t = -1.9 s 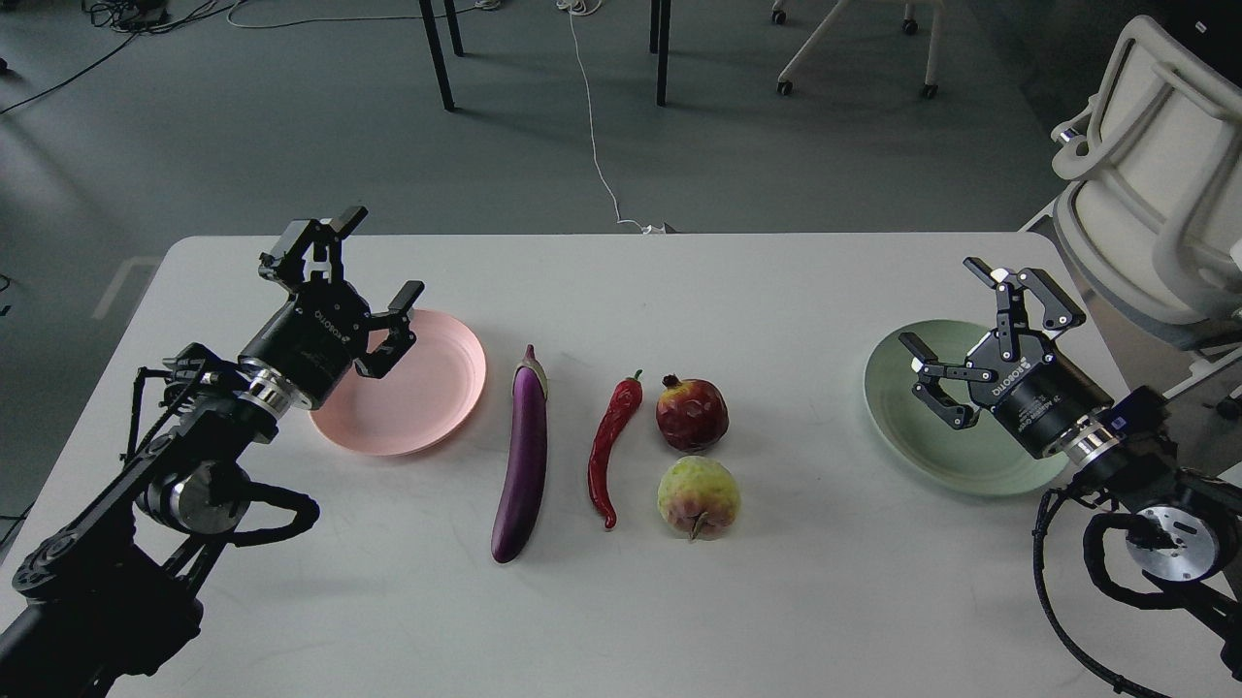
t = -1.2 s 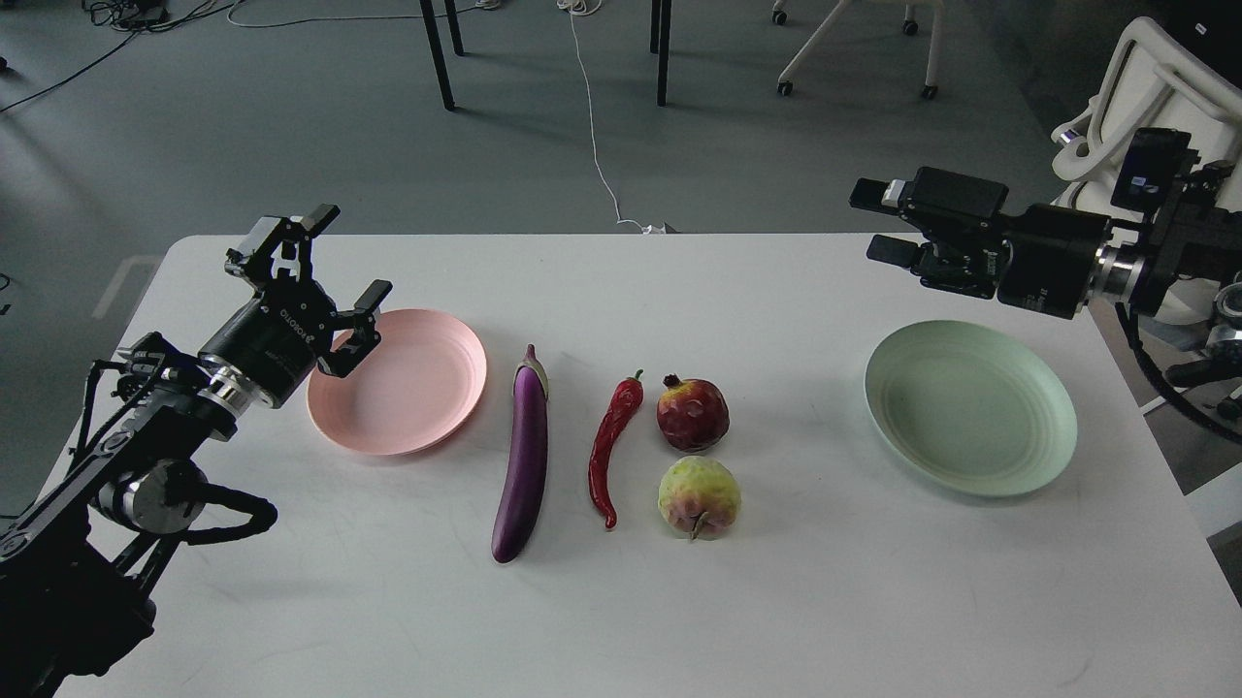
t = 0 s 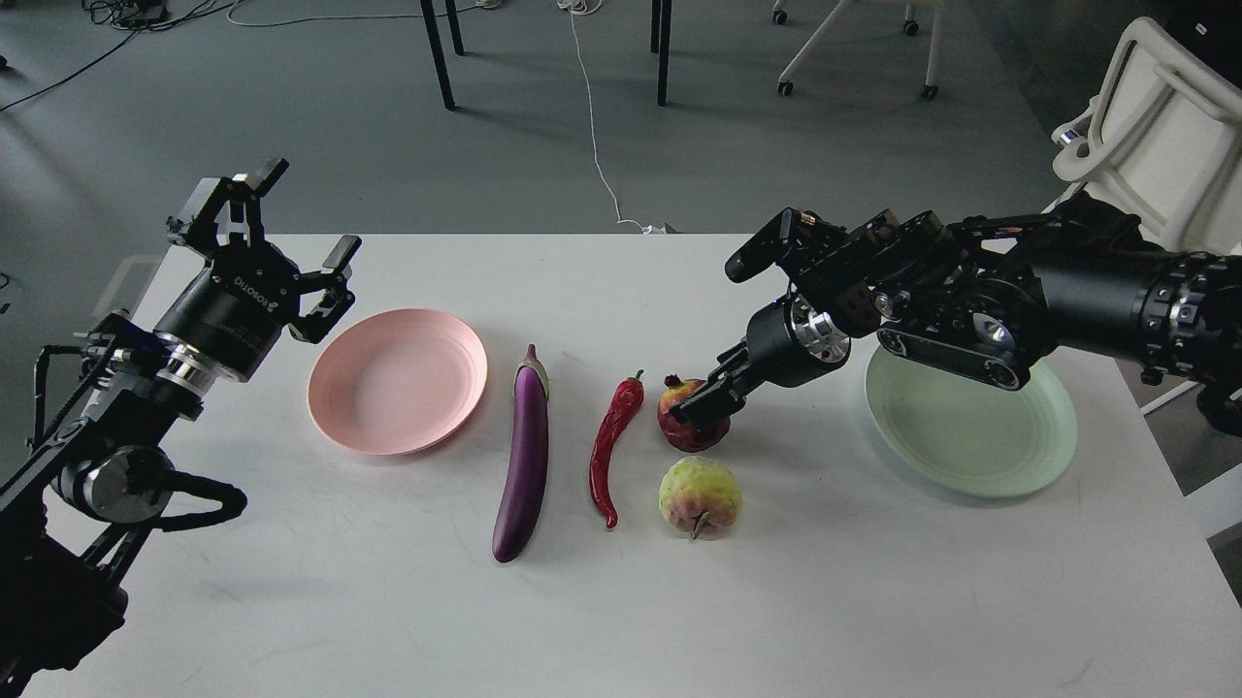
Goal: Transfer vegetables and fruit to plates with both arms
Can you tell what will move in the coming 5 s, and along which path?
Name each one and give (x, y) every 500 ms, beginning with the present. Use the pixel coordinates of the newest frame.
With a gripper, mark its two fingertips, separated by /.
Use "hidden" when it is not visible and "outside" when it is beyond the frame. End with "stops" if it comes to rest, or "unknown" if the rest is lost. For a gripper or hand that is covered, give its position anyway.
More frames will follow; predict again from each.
dark red pomegranate: (693, 413) (708, 391) (724, 369) (820, 325) (899, 341) (978, 356) hidden hidden hidden (990, 357) (990, 355)
green-pink peach: (699, 498) (699, 498) (699, 498) (699, 498) (699, 498) (699, 498) (699, 498) (699, 498) (700, 498) (800, 378) (924, 381)
robot's left gripper: (284, 165)/(356, 236) (258, 151)/(335, 223) (251, 145)/(329, 218) (255, 142)/(334, 215) (260, 152)/(339, 224) (251, 150)/(330, 222) (254, 159)/(332, 230) (254, 159)/(333, 230) (252, 161)/(331, 232) (247, 159)/(327, 230) (261, 159)/(339, 231)
robot's right gripper: (676, 418)/(720, 372) (659, 429)/(692, 394) (689, 387)/(707, 369) (920, 286)/(942, 267) (958, 353)/(1006, 316) (887, 308)/(937, 260) (729, 461)/(758, 397) (678, 512)/(701, 446) (671, 517)/(682, 485) (735, 389)/(747, 364) (926, 383)/(944, 355)

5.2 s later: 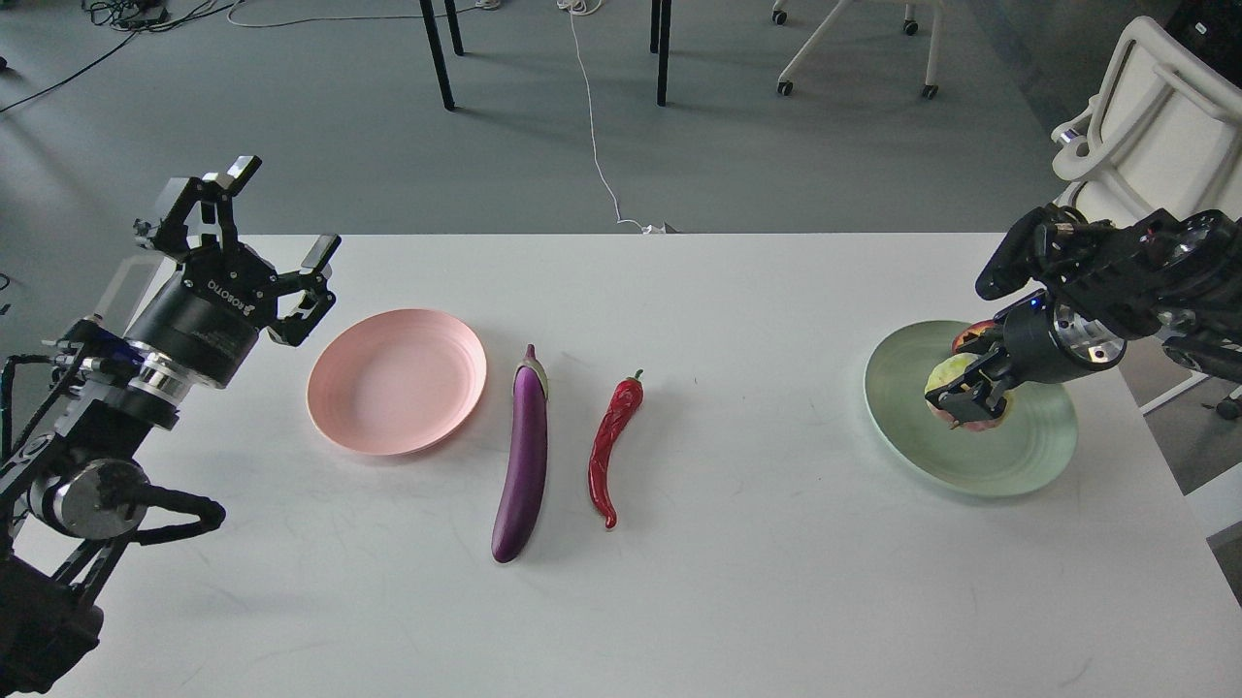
green-pink peach: (968, 392) (945, 397) stops
red chili pepper: (609, 444) (609, 444) (609, 444) (609, 444) (609, 444) (609, 444) (606, 443) (611, 423) (646, 340) (549, 348) (462, 363)
robot's left gripper: (260, 163)/(338, 235) (255, 159)/(331, 233) (365, 194)/(397, 264) (548, 354)/(498, 345) (637, 373)/(582, 327) (652, 436)/(610, 377) (654, 434)/(618, 387) (631, 409)/(627, 403) (679, 313)/(673, 309) (424, 356)/(413, 351) (420, 350)/(357, 324)
robot's right gripper: (934, 406)/(966, 358) (893, 351)/(943, 309) (918, 147)/(904, 224) (996, 130)/(934, 207) (1039, 145)/(970, 217) (1062, 150)/(988, 220) (1060, 153)/(986, 223) (1058, 154)/(985, 224) (1056, 156)/(984, 226) (1044, 162)/(974, 232) (1039, 163)/(969, 232)

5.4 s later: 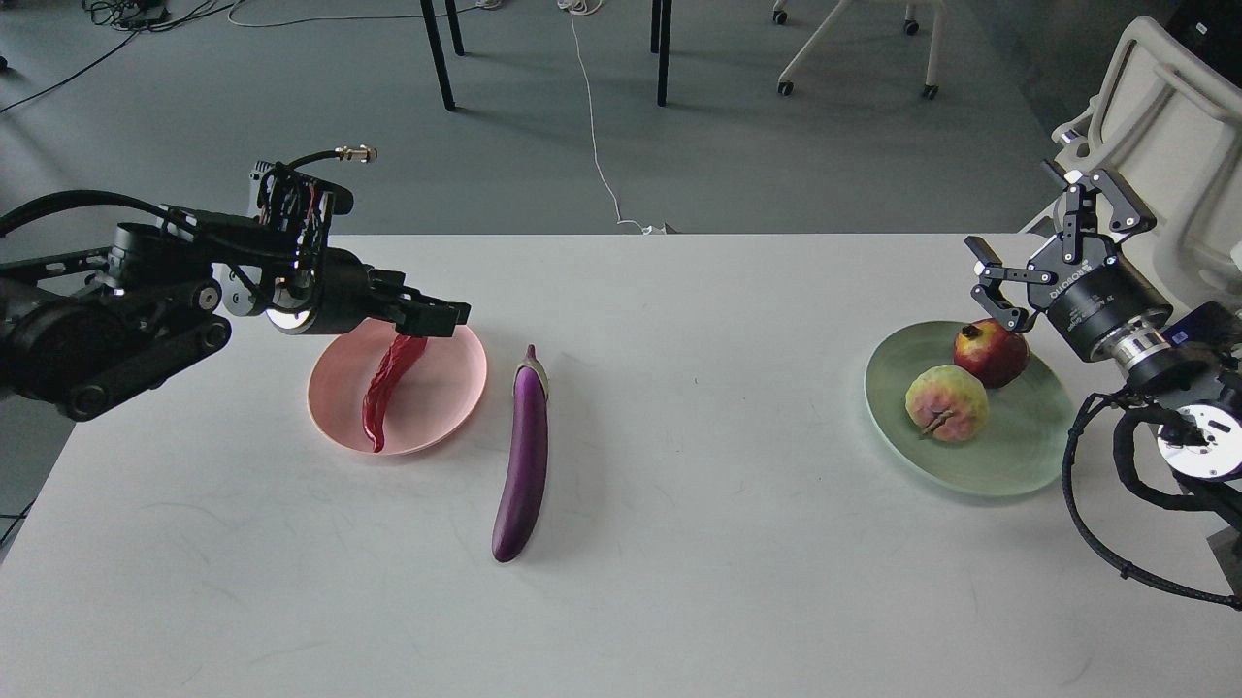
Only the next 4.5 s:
purple eggplant: (524, 458) (524, 458) (524, 458) (524, 458) (520, 456) (496, 413) (451, 359) (405, 373) (409, 388) (423, 390)
robot's left gripper: (464, 320)/(403, 295) (517, 391)/(450, 375) (551, 449)/(482, 440) (556, 470)/(487, 460) (537, 483)/(493, 477) (525, 445)/(514, 444) (449, 389)/(432, 388) (436, 398)/(364, 393) (427, 351)/(356, 349) (430, 122)/(421, 194)
robot's right gripper: (1043, 165)/(974, 234) (1038, 172)/(969, 241) (1041, 171)/(972, 240) (1047, 171)/(977, 240) (1050, 172)/(980, 241) (1052, 171)/(981, 240) (1052, 172)/(982, 241) (1050, 176)/(980, 245) (1049, 177)/(979, 245) (1026, 137)/(953, 208)

